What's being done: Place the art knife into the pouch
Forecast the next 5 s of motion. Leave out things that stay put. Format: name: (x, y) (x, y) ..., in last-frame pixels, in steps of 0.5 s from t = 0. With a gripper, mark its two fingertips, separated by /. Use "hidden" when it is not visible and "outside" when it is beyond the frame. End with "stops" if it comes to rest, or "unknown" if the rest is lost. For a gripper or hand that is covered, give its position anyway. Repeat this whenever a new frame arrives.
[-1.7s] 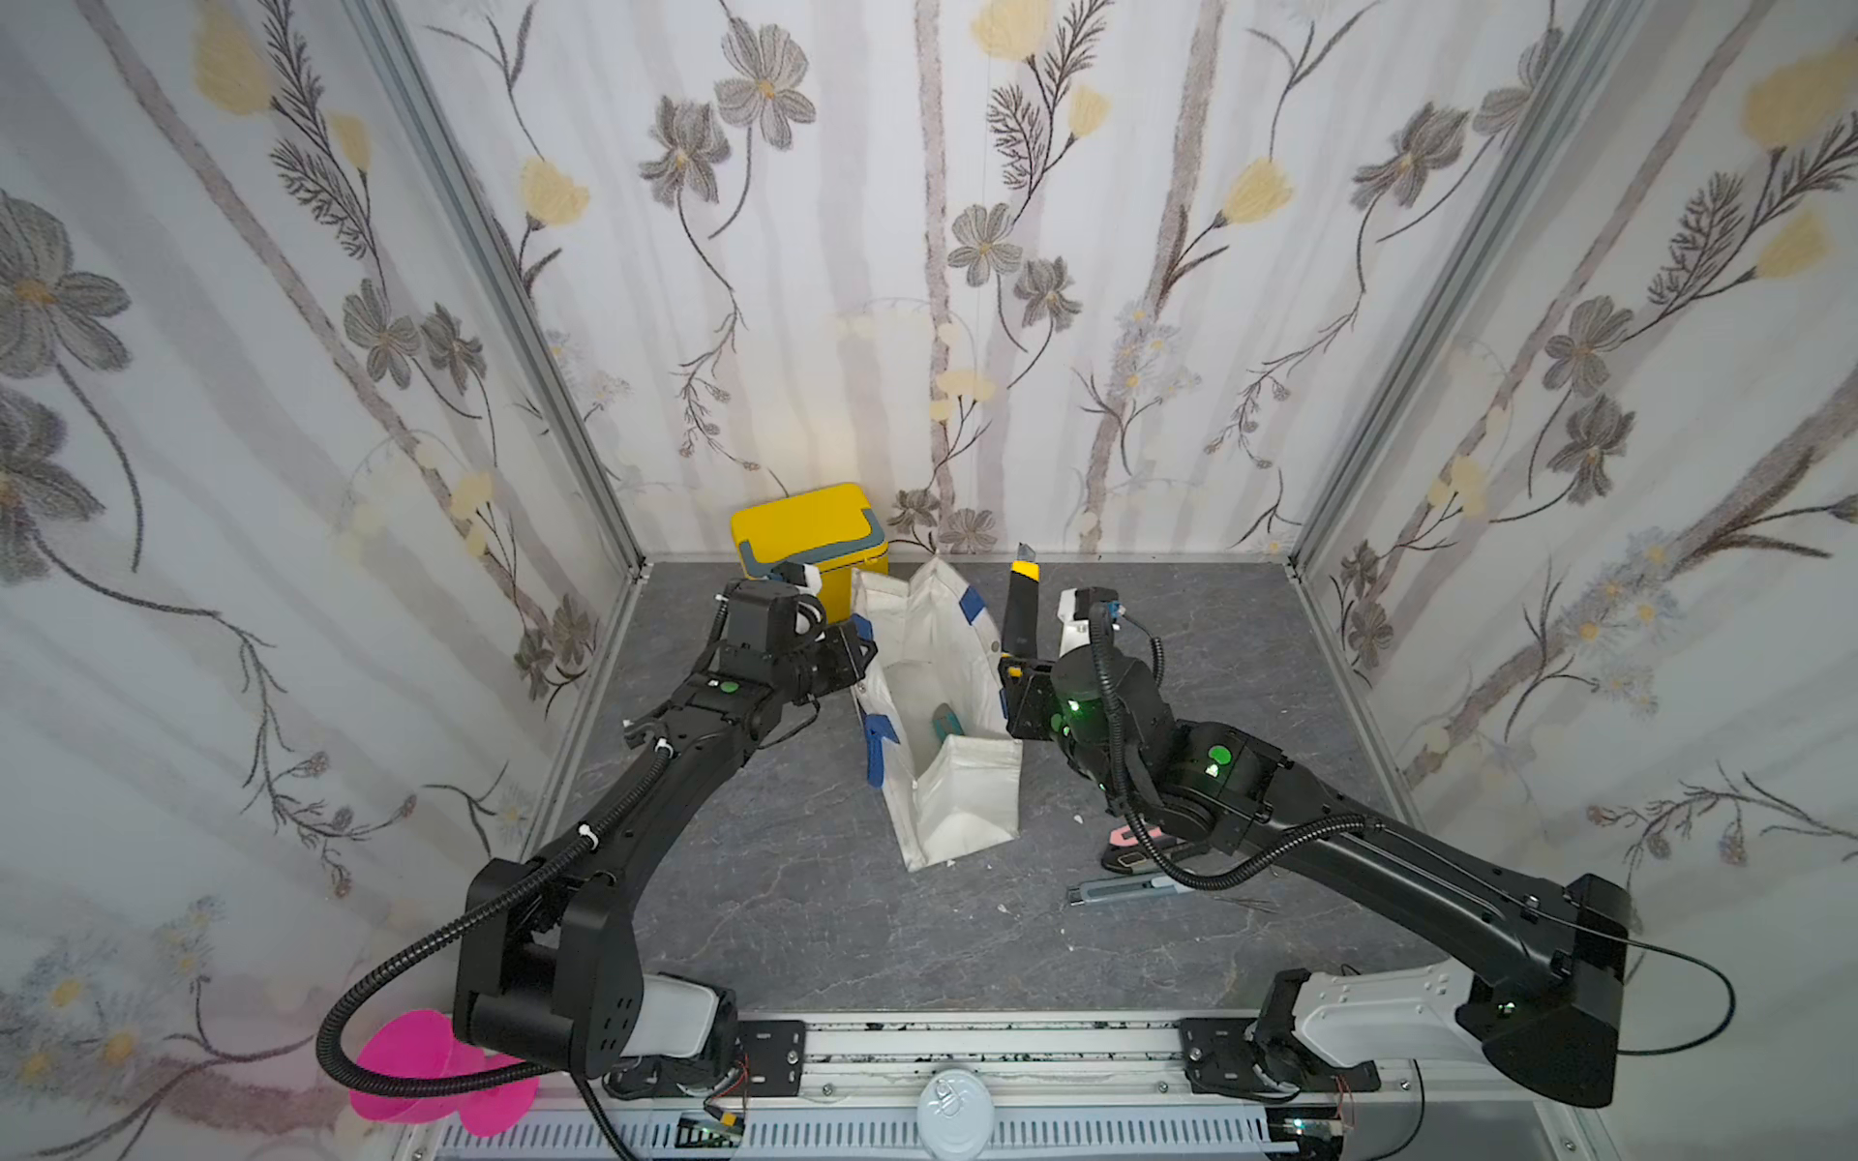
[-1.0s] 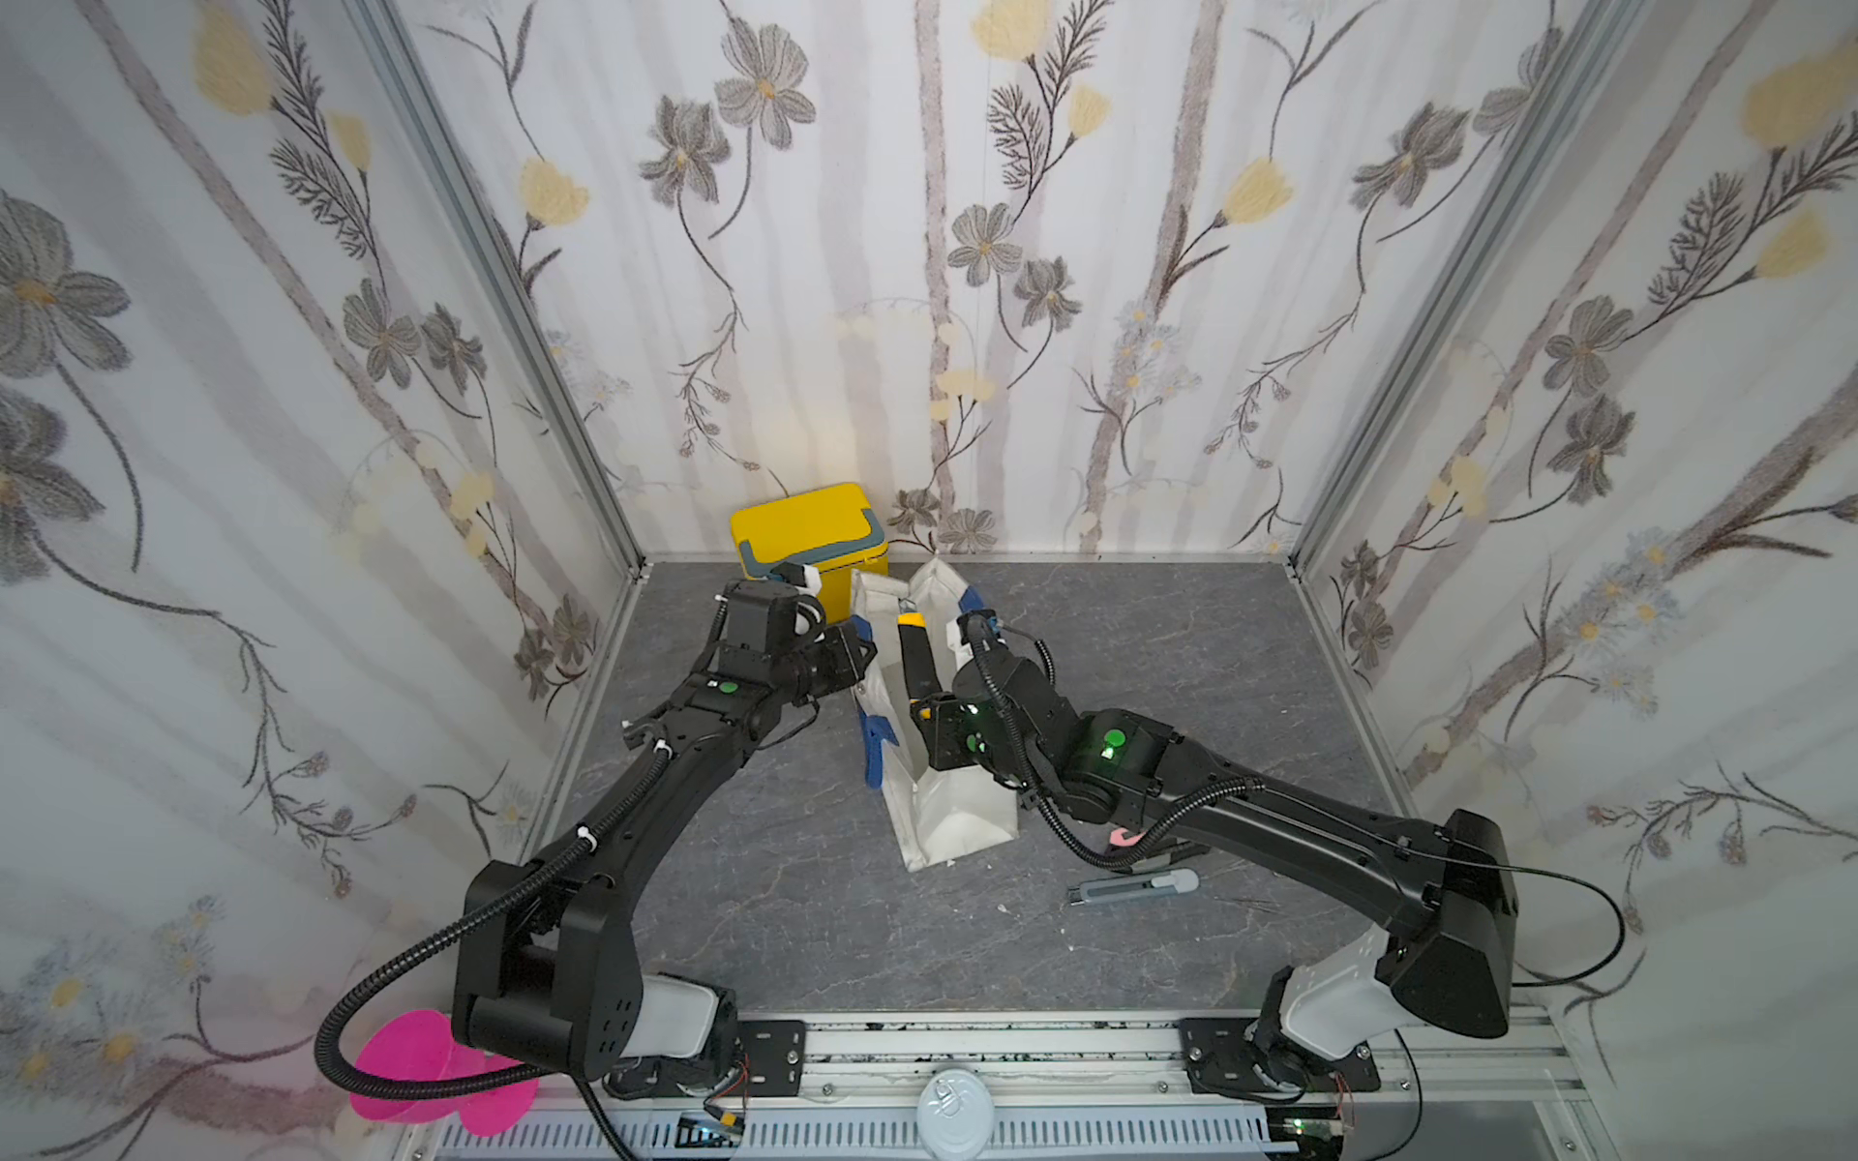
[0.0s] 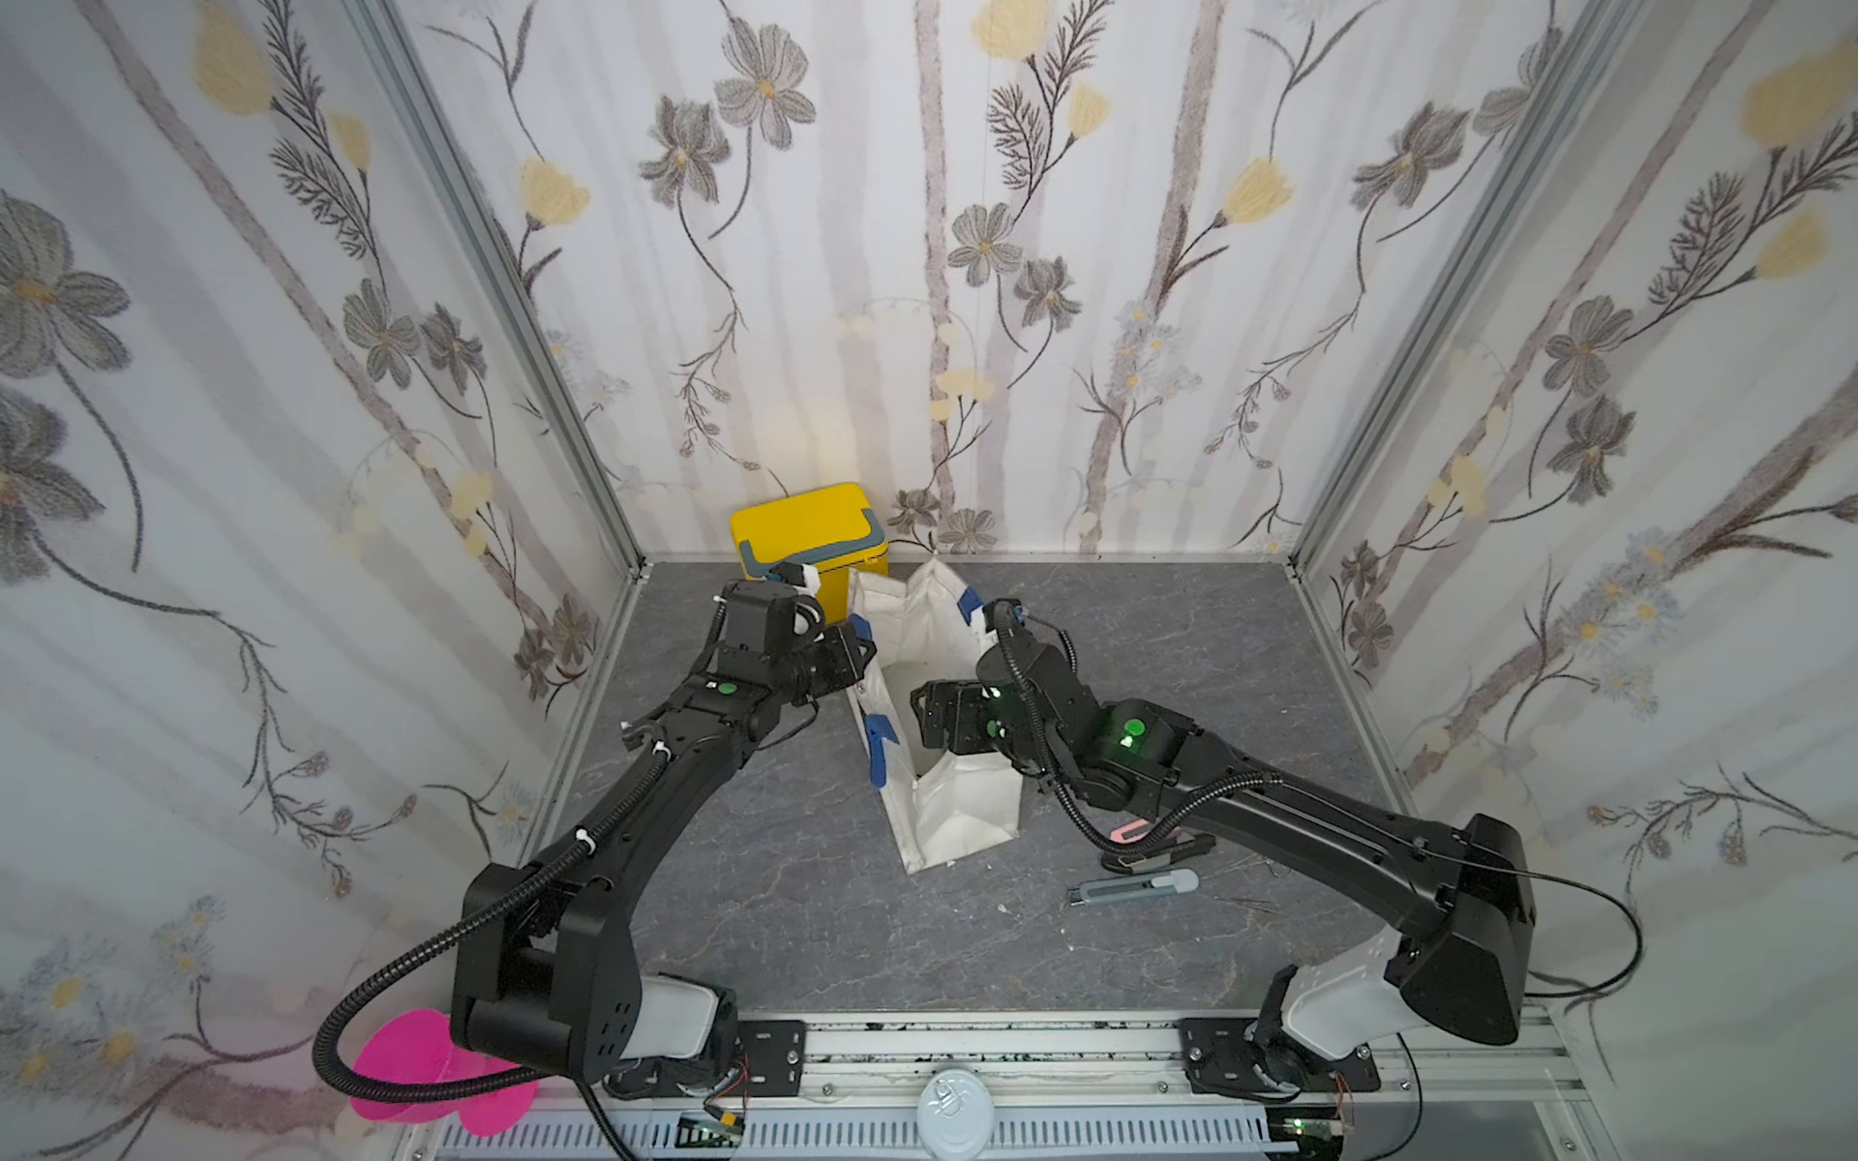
right gripper: (912, 694)/(926, 740) (1040, 715)/(1038, 759) (1138, 763)/(1124, 810) (1147, 791)/(1133, 837) (1168, 785)/(1153, 828) (1192, 777)/(1174, 818) stops

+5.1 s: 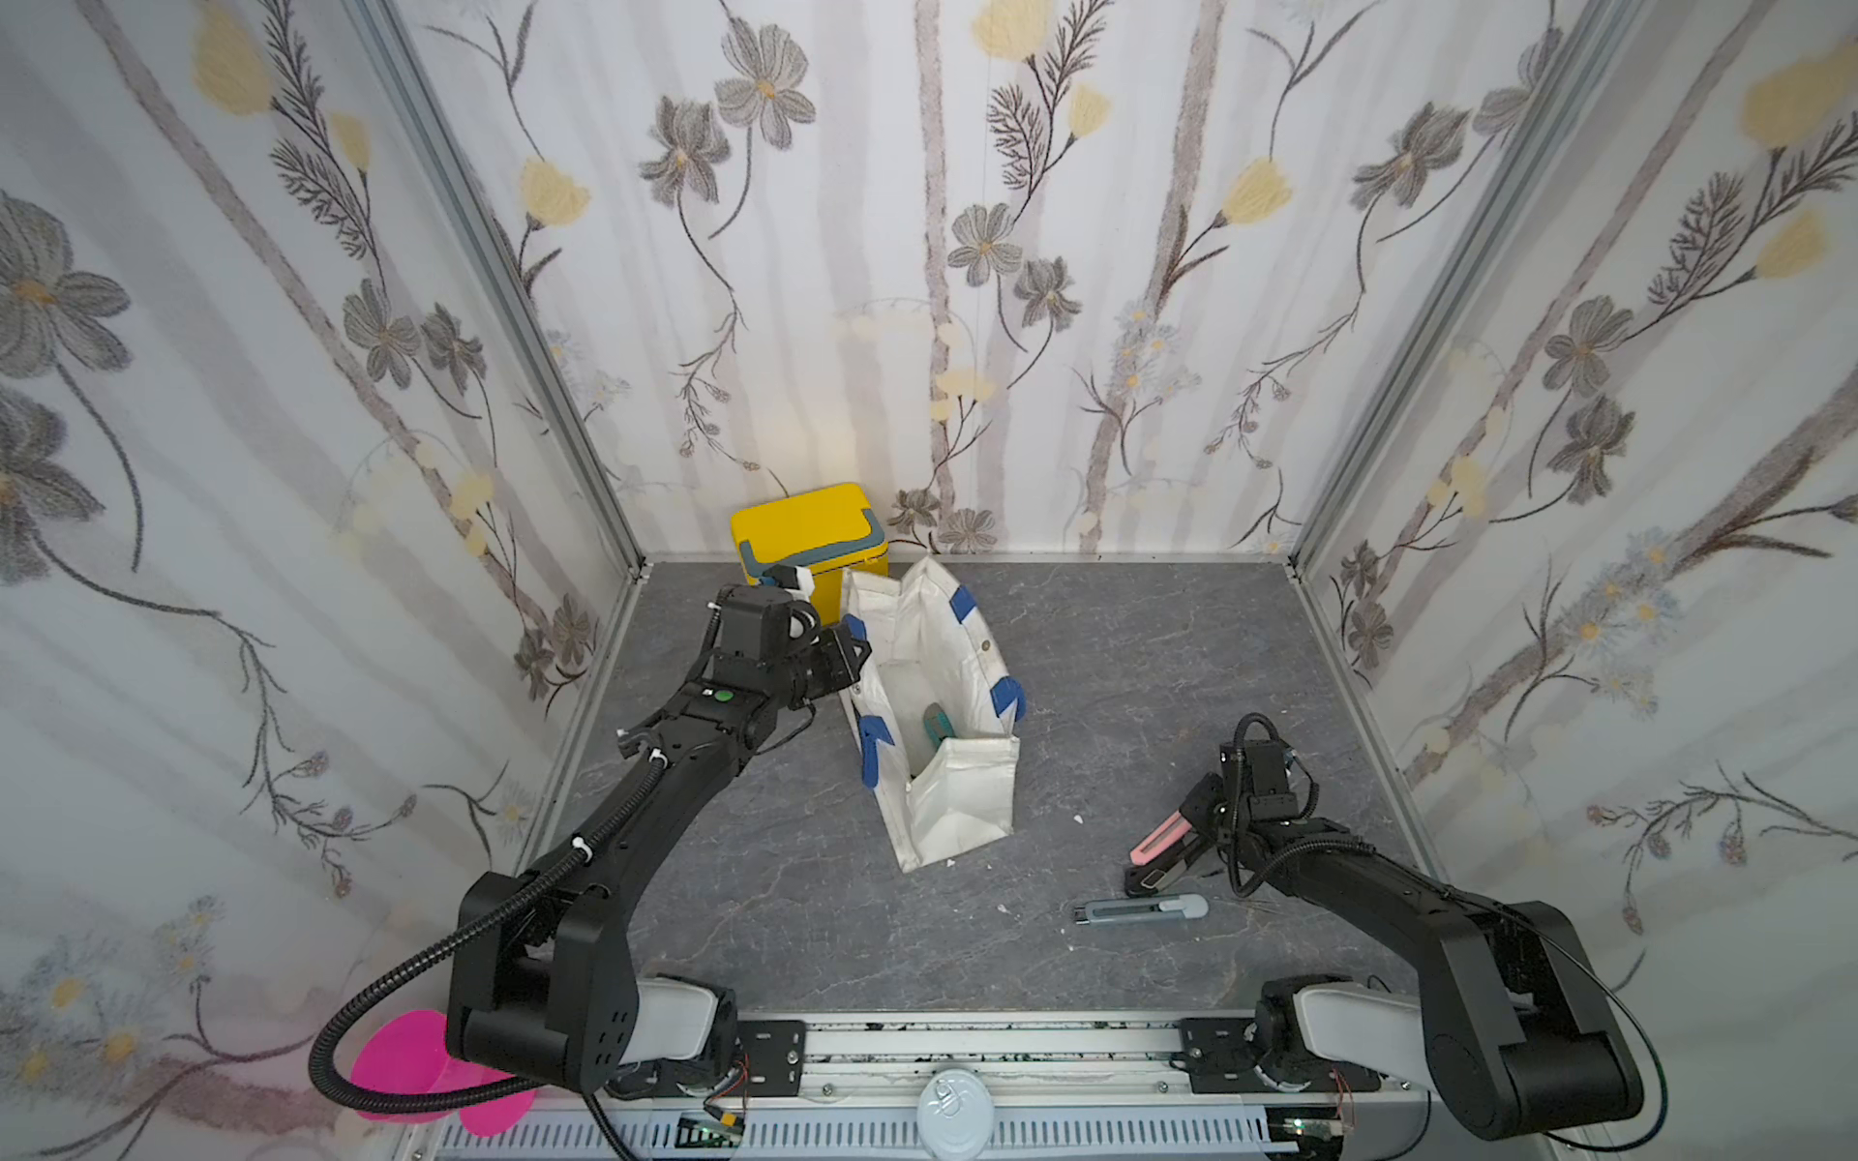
pink art knife: (1170, 830) (1170, 830) (1176, 828) (1179, 801) (1170, 750) (1124, 674) (1049, 645) (979, 638) (927, 690) (917, 731) (917, 726)
right gripper: (1196, 787)/(1187, 821) (1191, 791)/(1192, 824) (1180, 788)/(1196, 813) (1176, 761)/(1193, 781) (1168, 712)/(1184, 732) (1124, 631)/(1136, 654) (1043, 600)/(1053, 627) (969, 592)/(978, 619) (912, 644)/(924, 667) (882, 635)/(891, 679) (1010, 660)/(1014, 708)

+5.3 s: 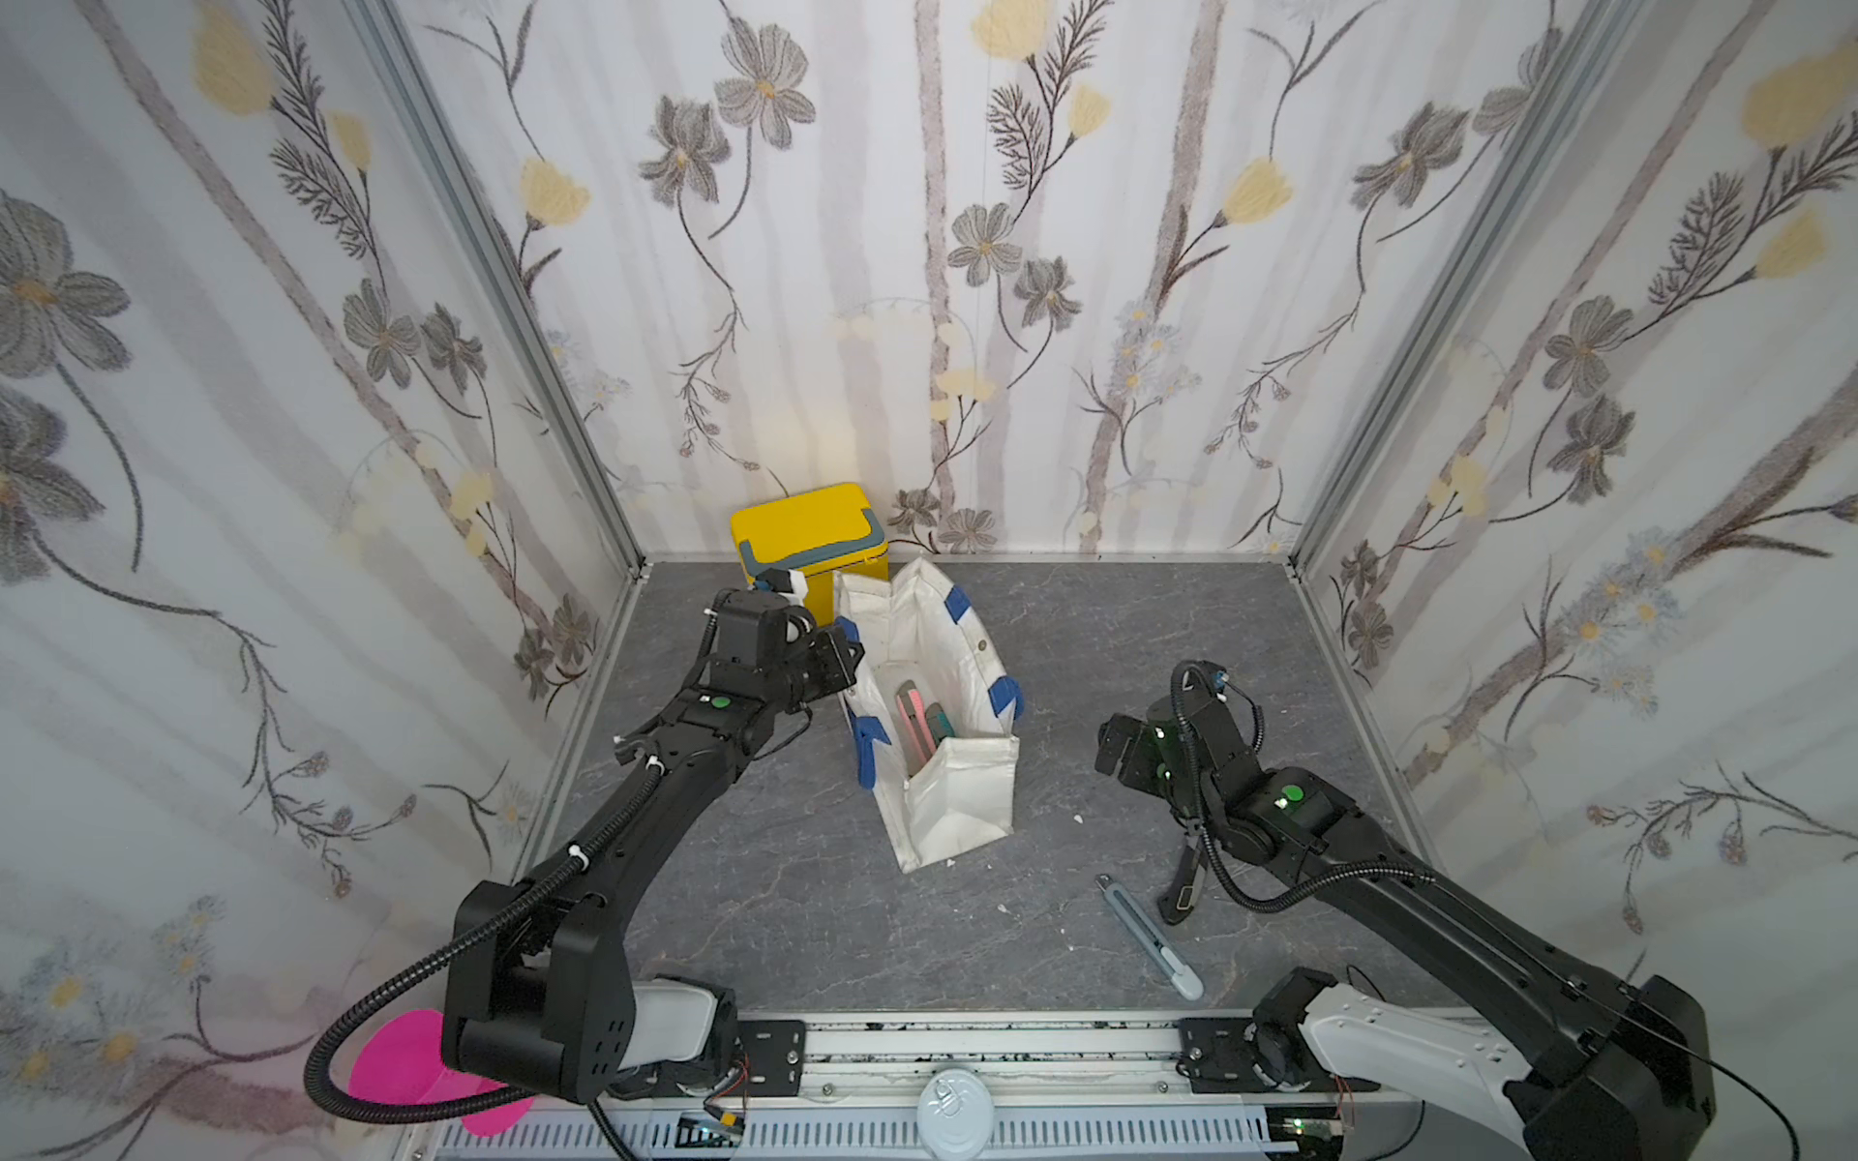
grey-blue art knife: (1150, 938) (1150, 938) (1150, 938) (1149, 938) (1141, 939) (1128, 931) (1120, 910) (1109, 861) (1103, 763) (1068, 678) (980, 632)
right gripper: (1109, 720)/(1097, 766) (1141, 801)/(1129, 845) (1129, 868)/(1121, 908) (1125, 890)/(1127, 930) (1119, 896)/(1128, 933) (1112, 895)/(1122, 923) (1105, 878)/(1116, 904) (1094, 831)/(1104, 857) (1095, 740)/(1100, 766) (1063, 651)/(1067, 683) (975, 606)/(980, 641)

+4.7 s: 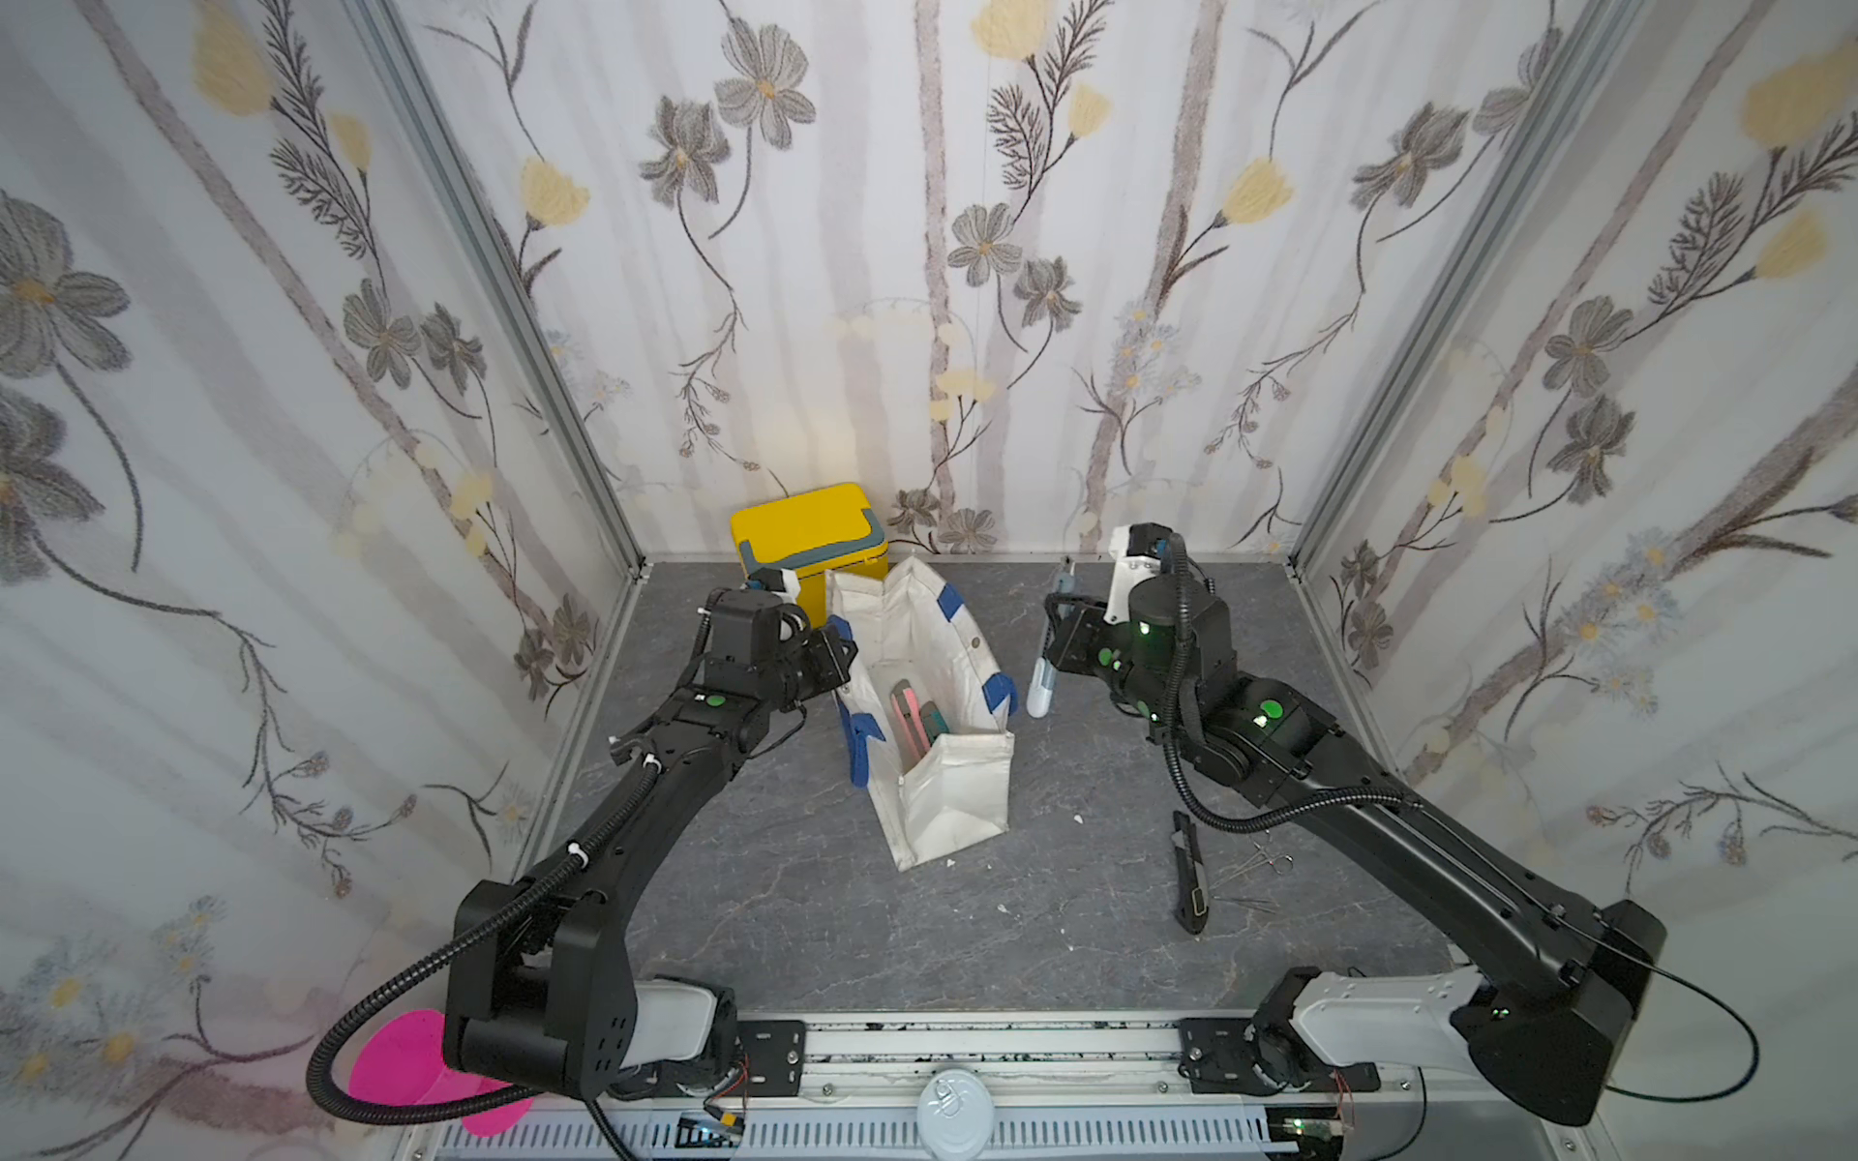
grey-blue art knife: (1051, 639) (917, 627) (897, 726) stops
black art knife: (1190, 874) (1190, 874) (1190, 874) (1190, 874) (1190, 874) (1190, 874) (1186, 872) (1176, 868) (1167, 862) (1160, 854) (1154, 845)
right gripper: (1048, 610)/(1051, 644) (912, 604)/(917, 639) (862, 633)/(877, 679) (981, 589)/(990, 641) (1135, 726)/(1119, 769) (1172, 809)/(1150, 850) (1176, 837)/(1157, 874) (1170, 845)/(1155, 878) (1161, 844)/(1153, 875) (1154, 840)/(1151, 869) (1149, 831)/(1146, 860)

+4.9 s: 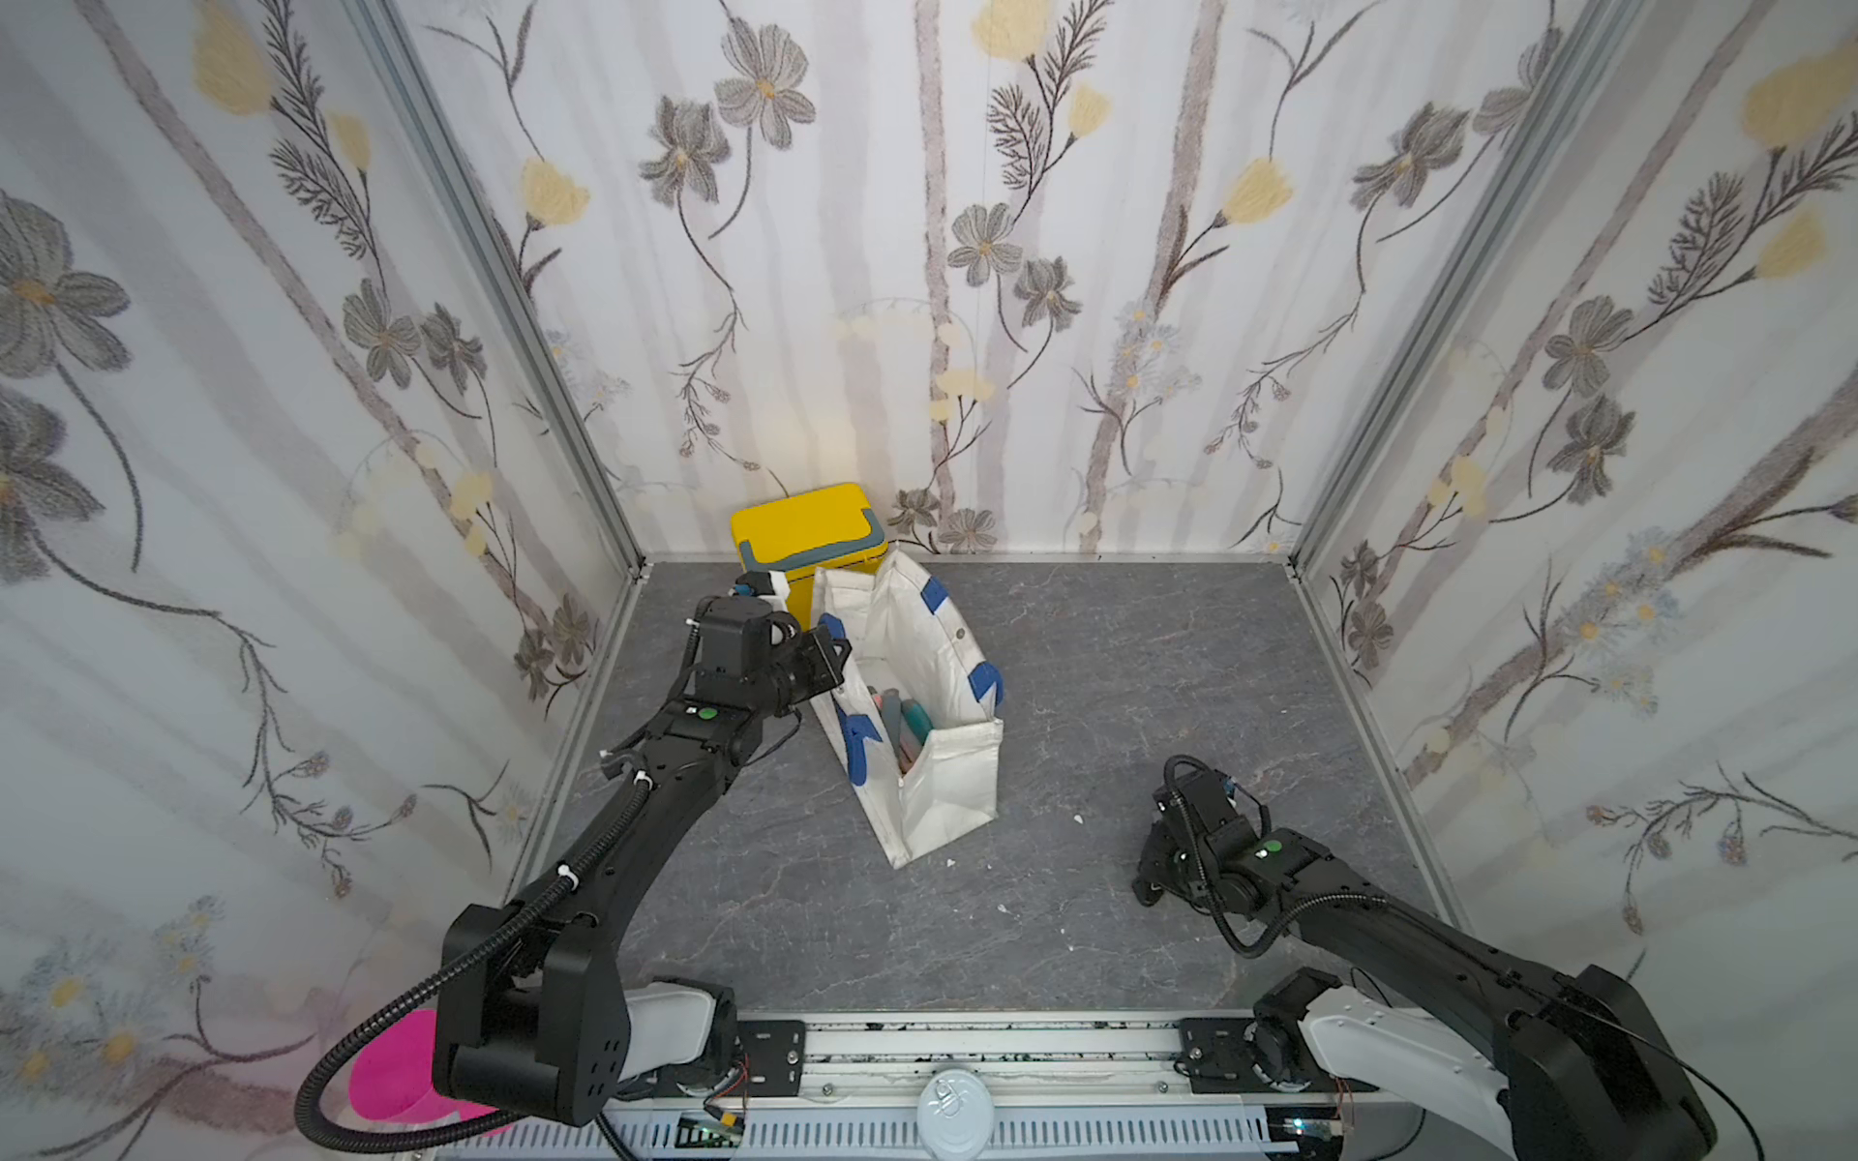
black art knife: (1155, 848) (1147, 833) (1132, 791) (1118, 732) (1066, 646) (973, 615) (921, 660) (909, 682) (912, 737) stops
right gripper: (1150, 833)/(1147, 862) (1144, 824)/(1141, 853) (1129, 787)/(1125, 816) (1115, 733)/(1109, 762) (1061, 658)/(1057, 689) (962, 630)/(964, 664) (916, 671)/(921, 706) (906, 691)/(912, 726) (877, 688)/(897, 746) (1028, 647)/(1034, 702) (1122, 640)/(1113, 692)

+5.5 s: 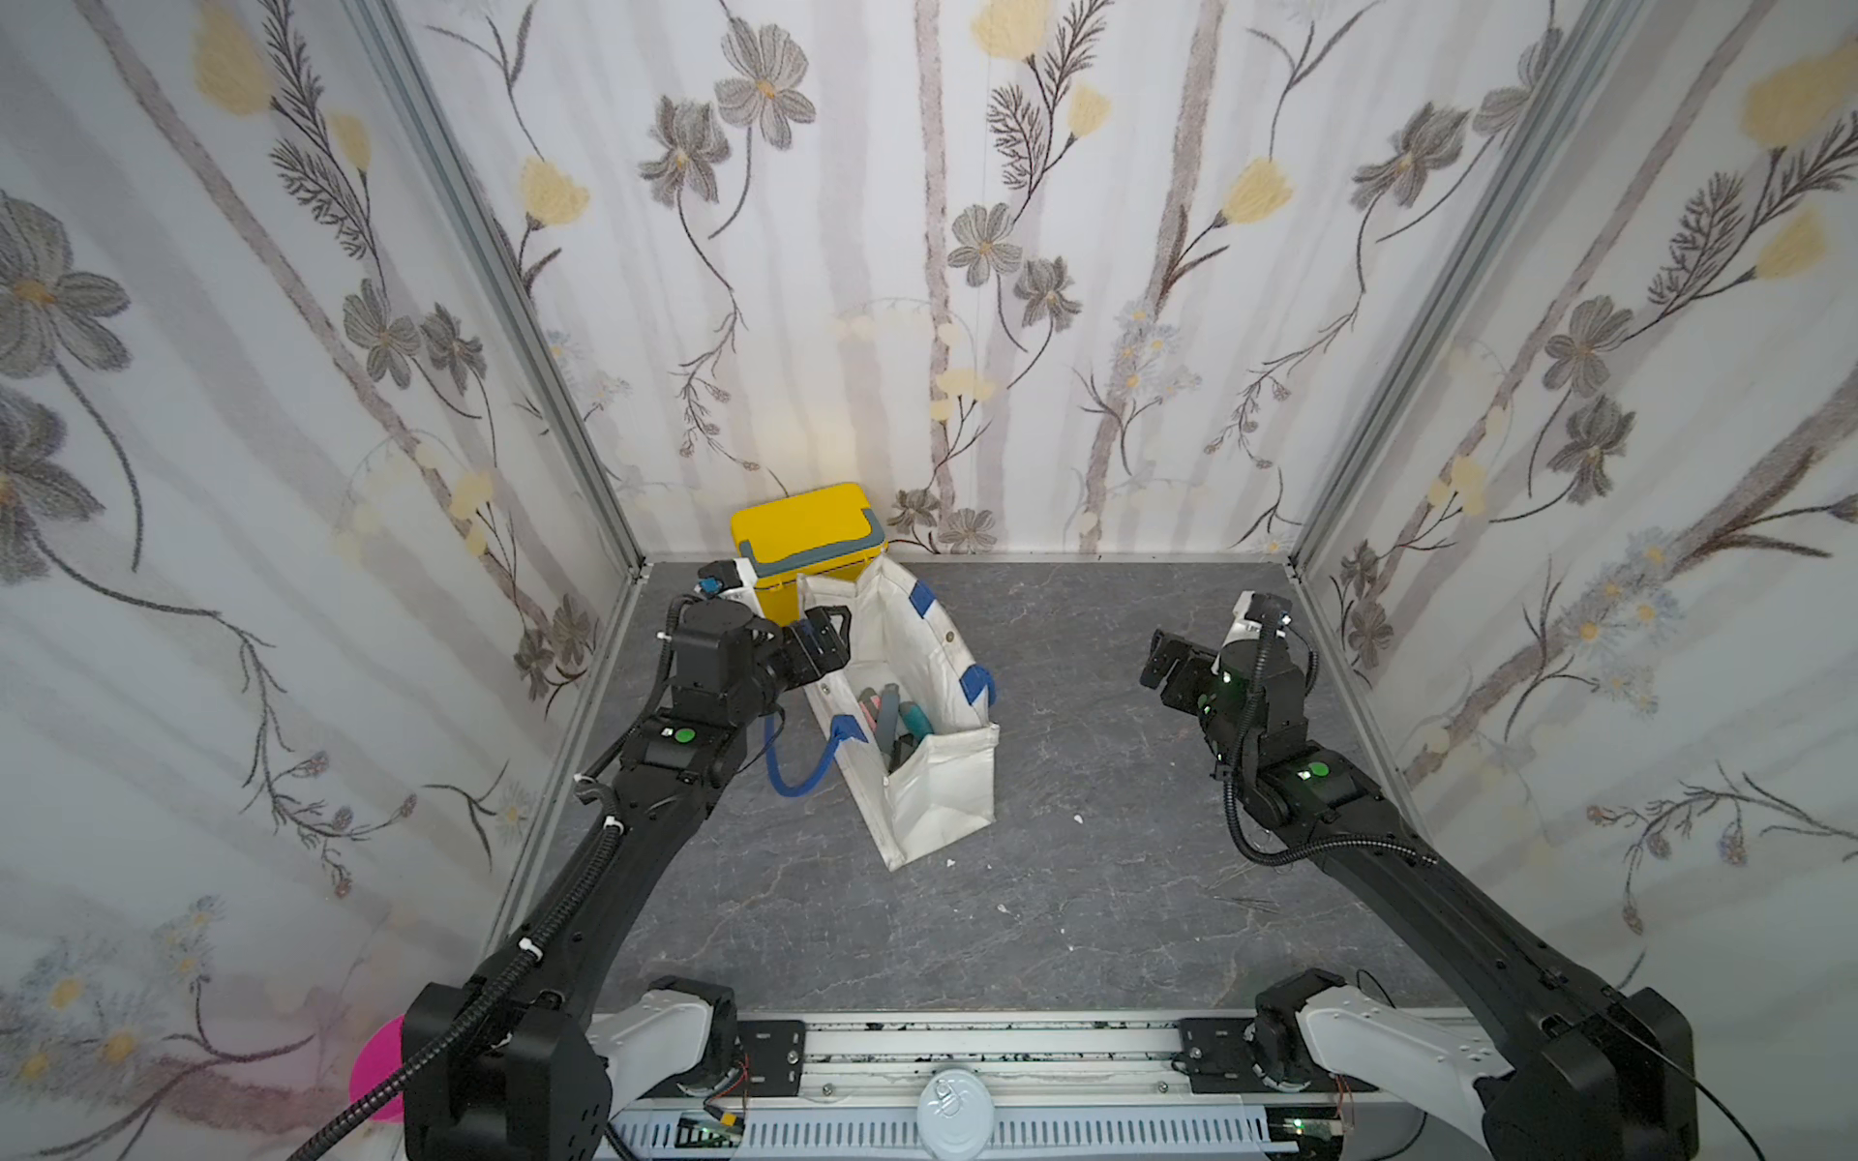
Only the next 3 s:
left gripper: (833, 607)/(851, 644) (798, 604)/(819, 653) (726, 665)/(766, 717) (745, 711)/(776, 767) (758, 694)/(785, 756) stops
right gripper: (1155, 630)/(1141, 682) (1205, 644)/(1179, 694) (1269, 682)/(1228, 723) (1263, 721)/(1225, 765) (1241, 701)/(1214, 753) (1219, 697)/(1200, 753) (1214, 697)/(1196, 755)

